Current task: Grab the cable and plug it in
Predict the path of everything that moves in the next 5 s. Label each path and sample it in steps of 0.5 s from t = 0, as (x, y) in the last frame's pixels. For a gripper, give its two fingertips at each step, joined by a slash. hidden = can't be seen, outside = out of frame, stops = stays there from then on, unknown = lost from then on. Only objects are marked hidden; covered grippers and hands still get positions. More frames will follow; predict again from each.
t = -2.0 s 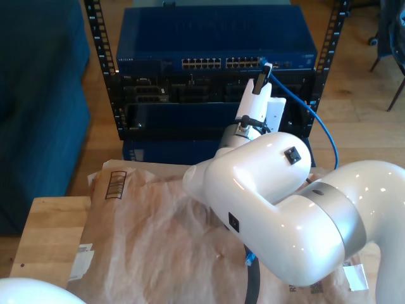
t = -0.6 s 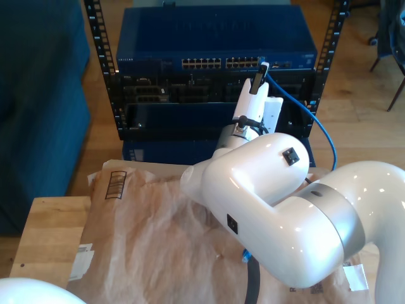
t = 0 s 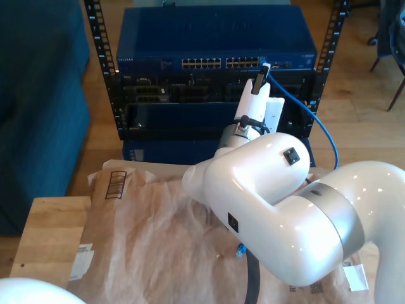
blue ethernet cable: (337, 158) (336, 158) (334, 158) (332, 158) (334, 161) (328, 172) (318, 177) stops
robot's right gripper: (265, 70)/(264, 73) (264, 69)/(263, 72) (263, 67)/(262, 70) (260, 63)/(260, 66) (261, 65)/(260, 74) (270, 69)/(269, 85) (295, 60)/(293, 91) (363, 51)/(366, 89) outside outside outside

